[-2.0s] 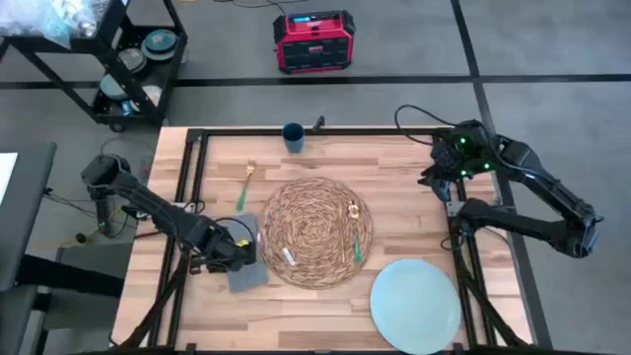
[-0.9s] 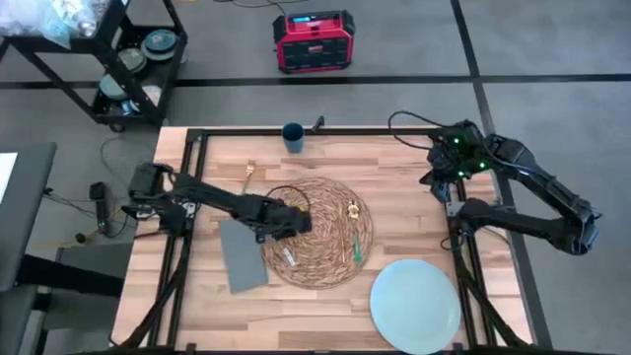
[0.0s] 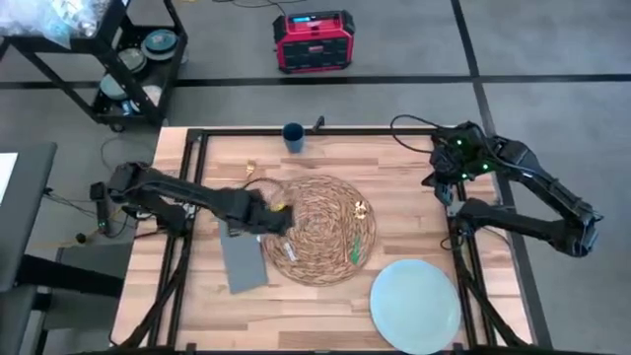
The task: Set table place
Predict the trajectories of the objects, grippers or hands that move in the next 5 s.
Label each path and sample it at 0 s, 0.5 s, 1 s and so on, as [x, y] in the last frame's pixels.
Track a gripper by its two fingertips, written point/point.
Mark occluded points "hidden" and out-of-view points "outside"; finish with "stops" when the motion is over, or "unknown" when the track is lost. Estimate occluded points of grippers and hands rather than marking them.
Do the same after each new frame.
gray folded napkin: [243, 253] [243, 253] [240, 249] [239, 243] stops
left gripper: [266, 230]/[271, 222] [250, 250]/[252, 245] [244, 249]/[246, 244] [244, 240]/[246, 236] [244, 238]/[248, 233] [243, 220]/[251, 214] [243, 183]/[255, 179] [244, 171]/[258, 169] [244, 173]/[257, 171] [245, 175]/[255, 174] [246, 177]/[250, 176]
right gripper: [422, 183]/[426, 179] [423, 185]/[427, 181] [423, 185]/[427, 181] [422, 185]/[426, 181] [421, 183]/[425, 179] [417, 180]/[421, 176] [409, 180]/[413, 174] [407, 185]/[412, 176] stops

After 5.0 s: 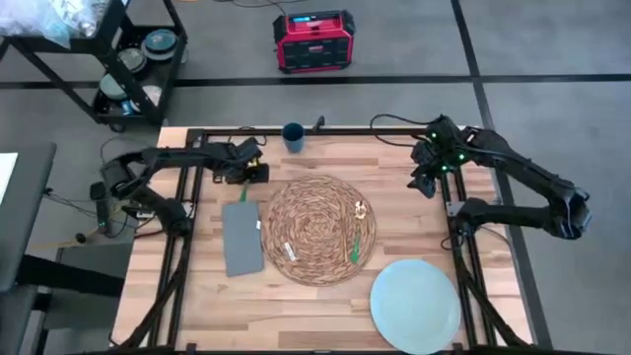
gold fork with green handle: [246, 180] [251, 178] [252, 164] [252, 198] [247, 227] [242, 233] stops
left gripper: [246, 177]/[250, 176] [250, 175]/[254, 174] [251, 160]/[255, 159] [250, 194]/[254, 193] [246, 224]/[249, 223] [240, 230]/[244, 229] [238, 231]/[245, 230] [249, 232]/[260, 230] [293, 233]/[305, 229] [289, 228]/[300, 222] [264, 216]/[275, 212]
right gripper: [407, 185]/[412, 176] [407, 186]/[412, 177] [405, 190]/[410, 181] [406, 191]/[411, 183] [407, 192]/[411, 183] [408, 193]/[412, 184] [408, 193]/[412, 184] [408, 193]/[412, 184] [408, 197]/[412, 188] [414, 217]/[421, 214] [414, 249]/[423, 247]

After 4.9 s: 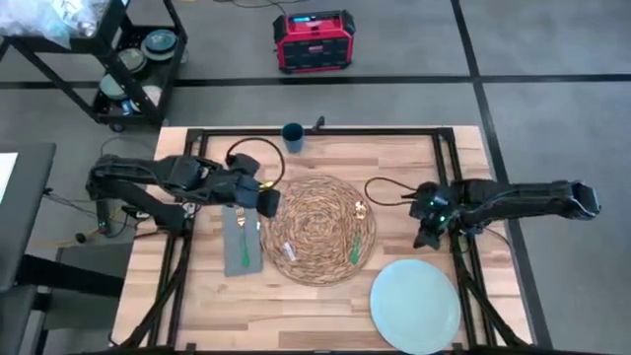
light blue plate: [415, 307] [415, 307] [415, 307] [408, 306] [392, 296] [361, 263] [317, 225] [312, 229] [308, 229] stops
left gripper: [264, 216]/[275, 212] [265, 217]/[276, 213] [265, 218]/[276, 214] [263, 219]/[274, 215] [259, 220]/[270, 216] [252, 220]/[262, 216] [239, 217]/[249, 212] [224, 214]/[233, 208] [221, 213]/[231, 207] [221, 210]/[231, 204] [226, 210]/[236, 205]
right gripper: [414, 247]/[423, 244] [415, 260]/[422, 258] [417, 267]/[422, 266] [419, 265]/[422, 264] [411, 257]/[414, 256] [382, 225]/[385, 224] [337, 188]/[340, 187] [325, 192]/[328, 191] [320, 192]/[323, 189] [318, 179]/[322, 176] [312, 167]/[317, 164]

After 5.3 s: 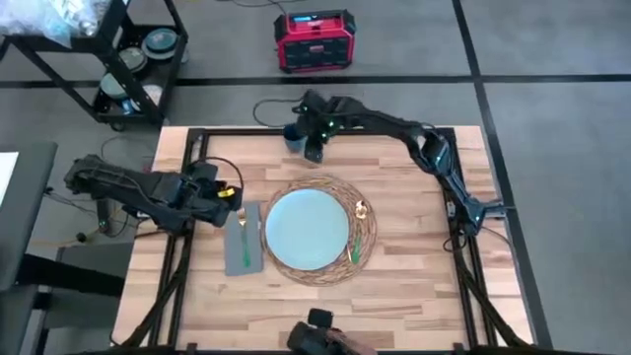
blue cup: [293, 137] [293, 137] [293, 137] [293, 137] [293, 137] [293, 139] [297, 147] [308, 149] [328, 153] [337, 162] [337, 160]
left gripper: [229, 210]/[239, 205] [229, 202]/[239, 196] [262, 135]/[270, 127] [288, 138]/[299, 131] [287, 137]/[295, 131] [287, 138]/[292, 133] [290, 147]/[295, 142] [301, 151]/[305, 145] [320, 156]/[325, 150] [329, 164]/[334, 158] [329, 162]/[334, 156]
right gripper: [309, 160]/[314, 157] [307, 142]/[314, 141] [342, 105]/[351, 107] [349, 99]/[358, 102] [347, 104]/[356, 107] [347, 108]/[356, 111] [351, 108]/[360, 111] [375, 106]/[384, 109] [414, 109]/[423, 114] [425, 122]/[433, 127] [424, 124]/[433, 129]

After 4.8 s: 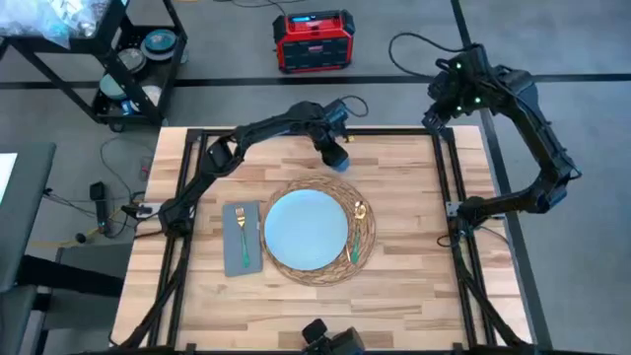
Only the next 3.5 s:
left gripper: [328, 161]/[333, 155] [330, 163]/[335, 157] [332, 165]/[337, 159] [331, 165]/[339, 159] [331, 159]/[343, 154] [328, 158]/[339, 153] [299, 177]/[305, 173] [271, 197]/[271, 193]
right gripper: [424, 124]/[433, 129] [424, 124]/[433, 129] [424, 124]/[433, 129] [425, 125]/[433, 130] [425, 126]/[434, 131] [422, 134]/[430, 138] [411, 169]/[416, 170] [400, 204]/[402, 202]

